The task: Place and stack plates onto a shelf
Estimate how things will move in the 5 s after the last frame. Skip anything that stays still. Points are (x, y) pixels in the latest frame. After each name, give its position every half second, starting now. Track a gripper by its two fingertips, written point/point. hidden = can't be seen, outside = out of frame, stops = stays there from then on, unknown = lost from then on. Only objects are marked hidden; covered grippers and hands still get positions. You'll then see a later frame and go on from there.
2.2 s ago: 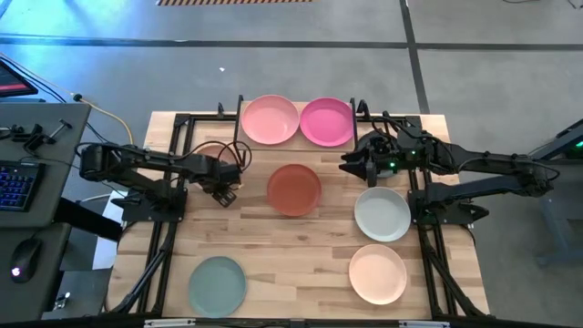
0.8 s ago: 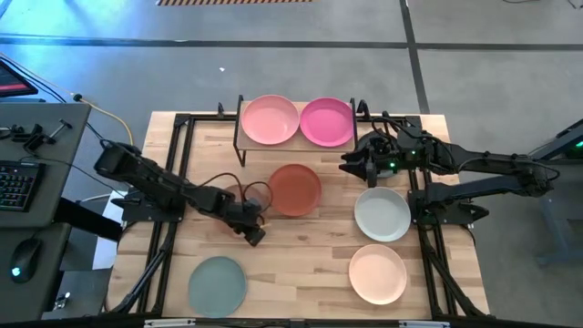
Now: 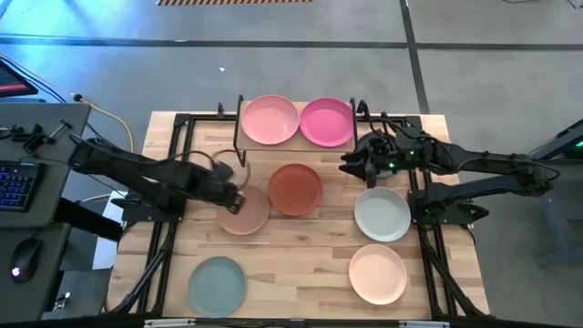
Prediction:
dusty pink plate: (243, 210) (243, 210) (243, 210) (244, 210) (243, 218) (245, 219) (249, 213) (254, 201) (261, 170) (268, 140) (271, 118)
robot's left gripper: (227, 190)/(233, 194) (211, 206)/(218, 208) (217, 209)/(224, 210) (216, 211)/(221, 212) (219, 214)/(220, 214) (221, 213)/(221, 213) (225, 207)/(225, 207) (231, 194)/(231, 194) (230, 164)/(230, 164) (248, 121)/(248, 121) (247, 109)/(247, 109)

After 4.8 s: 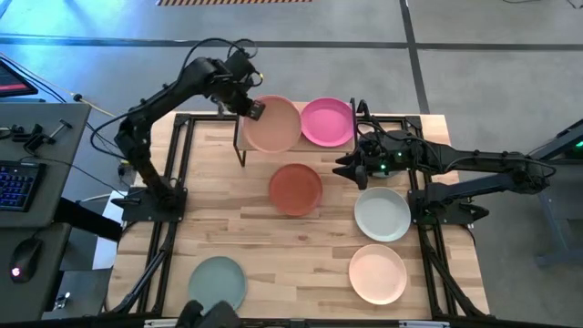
dusty pink plate: (271, 124) (271, 110) (272, 115) (271, 119) (271, 121) stops
robot's left gripper: (248, 114)/(248, 114) (246, 104)/(246, 104) (248, 106)/(248, 106) (246, 109)/(246, 109) (246, 111)/(246, 112) (250, 115)/(251, 115) (248, 115)/(251, 116) (245, 112)/(252, 114) (245, 107)/(252, 110) (253, 81)/(258, 88) (254, 119)/(257, 127)
robot's right gripper: (333, 170)/(336, 162) (333, 170)/(336, 162) (333, 168)/(336, 161) (333, 168)/(336, 161) (333, 168)/(336, 161) (333, 168)/(336, 161) (333, 168)/(336, 160) (333, 168)/(336, 160) (333, 168)/(336, 160) (330, 155)/(333, 146) (330, 154)/(332, 145)

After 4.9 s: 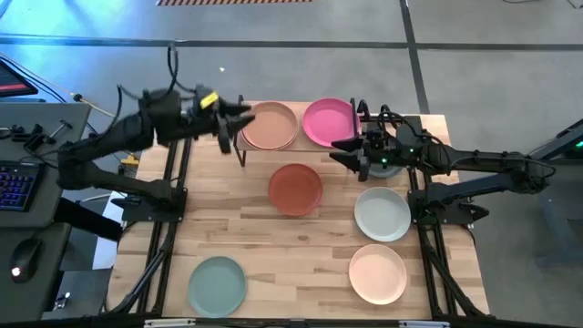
robot's left gripper: (252, 108)/(255, 116) (256, 151)/(257, 159) (256, 153)/(257, 162) stops
robot's right gripper: (330, 154)/(332, 145) (330, 155)/(331, 145) (330, 155)/(331, 145) (330, 156)/(331, 146) (337, 201)/(338, 196) (370, 273)/(381, 271) (380, 304)/(394, 302) (389, 304)/(401, 300) (396, 295)/(406, 286) (401, 302)/(407, 287) (396, 311)/(398, 293)

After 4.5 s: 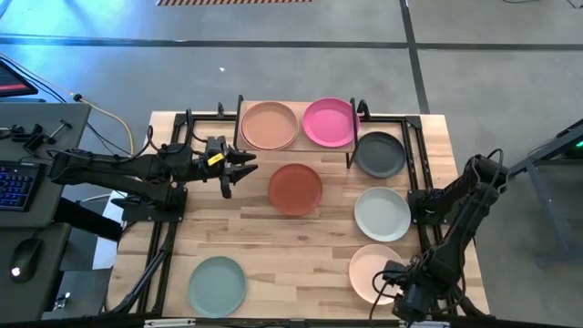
pale peach plate: (378, 274) (378, 274) (378, 274) (378, 274) (378, 273) (381, 268) (384, 269) (364, 251) (343, 233) (325, 203) (318, 169)
robot's left gripper: (256, 157)/(258, 165) (256, 156)/(258, 164) (255, 154)/(258, 161) (255, 154)/(258, 161) (255, 154)/(258, 162) (255, 154)/(258, 162) (255, 154)/(258, 162) (255, 154)/(258, 162) (255, 154)/(258, 162) (255, 154)/(258, 162) (244, 155)/(243, 161)
robot's right gripper: (401, 302)/(407, 287) (396, 311)/(398, 293) (396, 313)/(394, 296) (401, 309)/(397, 293) (399, 302)/(396, 291) (395, 293)/(394, 293) (390, 297)/(390, 297) (363, 280)/(363, 280) (352, 258)/(352, 258) (335, 229)/(335, 229) (326, 198)/(326, 198)

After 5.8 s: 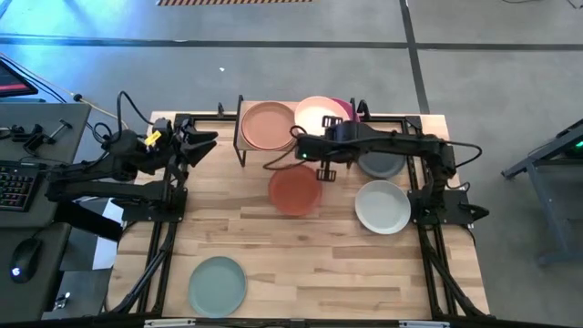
robot's left gripper: (219, 134)/(217, 141) (219, 134)/(217, 141) (219, 134)/(217, 141) (219, 134)/(217, 141) (219, 135)/(217, 141) (220, 136)/(219, 142) (222, 139)/(221, 146) (227, 133)/(228, 140) (237, 134)/(240, 140) stops
robot's right gripper: (323, 147)/(323, 147) (326, 145)/(326, 145) (331, 144)/(331, 144) (331, 147)/(331, 145) (327, 144)/(330, 134) (312, 147)/(315, 137) (332, 155)/(337, 147) (365, 124)/(371, 122) (379, 121)/(380, 121) (366, 122)/(366, 122) (359, 125)/(359, 125)

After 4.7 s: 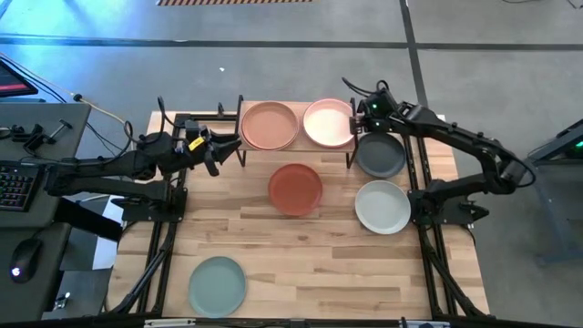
robot's left gripper: (239, 135)/(242, 141) (239, 135)/(242, 141) (239, 134)/(241, 139) (237, 132)/(240, 138) (234, 120)/(236, 128) (234, 112)/(236, 120) (247, 112)/(251, 117) (244, 124)/(244, 124) (243, 124)/(243, 124) stops
robot's right gripper: (362, 123)/(362, 123) (357, 123)/(357, 123) (352, 123)/(352, 123) (366, 122)/(366, 122) (353, 120)/(353, 120) (330, 136)/(330, 136) stops

